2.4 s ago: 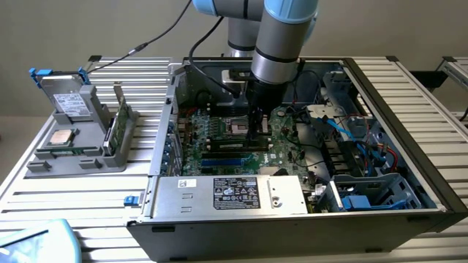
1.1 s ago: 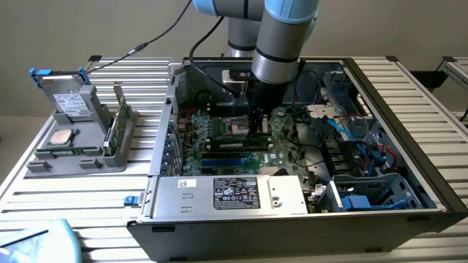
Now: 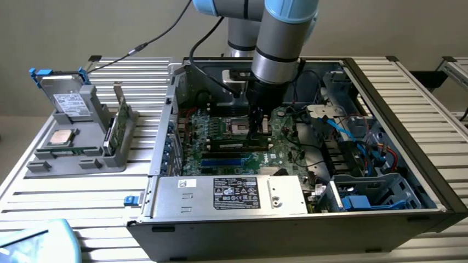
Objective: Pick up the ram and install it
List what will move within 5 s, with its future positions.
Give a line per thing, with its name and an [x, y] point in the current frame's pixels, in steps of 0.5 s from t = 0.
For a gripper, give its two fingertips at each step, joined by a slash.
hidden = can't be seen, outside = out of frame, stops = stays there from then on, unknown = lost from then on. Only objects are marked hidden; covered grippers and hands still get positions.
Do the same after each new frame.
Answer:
gripper: [251, 141]/[251, 142] [251, 142]/[251, 143] [251, 142]/[251, 143] [250, 139]/[252, 147] [248, 136]/[251, 149] [244, 134]/[247, 150] [238, 133]/[241, 149] [238, 129]/[241, 145] [238, 127]/[241, 143] [239, 131]/[240, 140] [239, 134]/[240, 138]

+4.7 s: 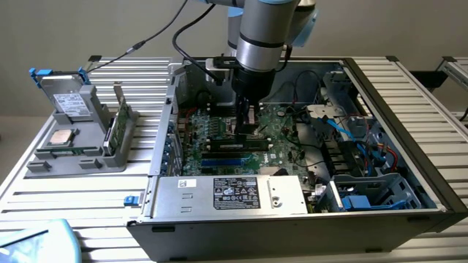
gripper: [239, 133]/[240, 139] [239, 135]/[239, 136] [239, 136]/[239, 136] [240, 136]/[240, 136] [249, 135]/[249, 136] [256, 136]/[256, 136] [256, 138]/[256, 138] stops

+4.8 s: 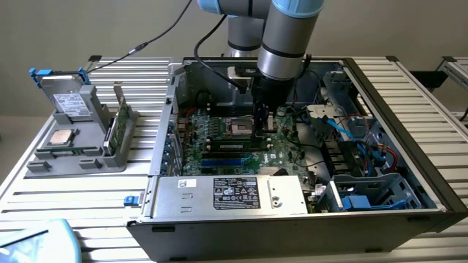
gripper: [255, 140]/[256, 140] [252, 140]/[252, 140] [247, 139]/[247, 140] [245, 137]/[245, 137] [237, 137]/[237, 137] [232, 138]/[232, 138] [232, 139]/[232, 139] [232, 140]/[232, 140] [232, 141]/[232, 141] [233, 139]/[233, 139] [238, 136]/[238, 136]

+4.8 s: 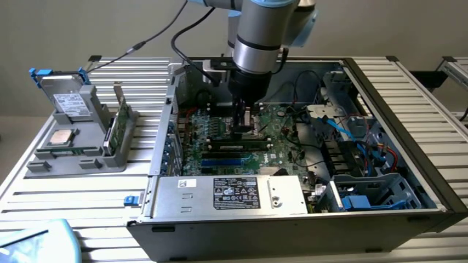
gripper: [236, 137]/[236, 137] [242, 135]/[242, 135] [246, 135]/[246, 135] stops

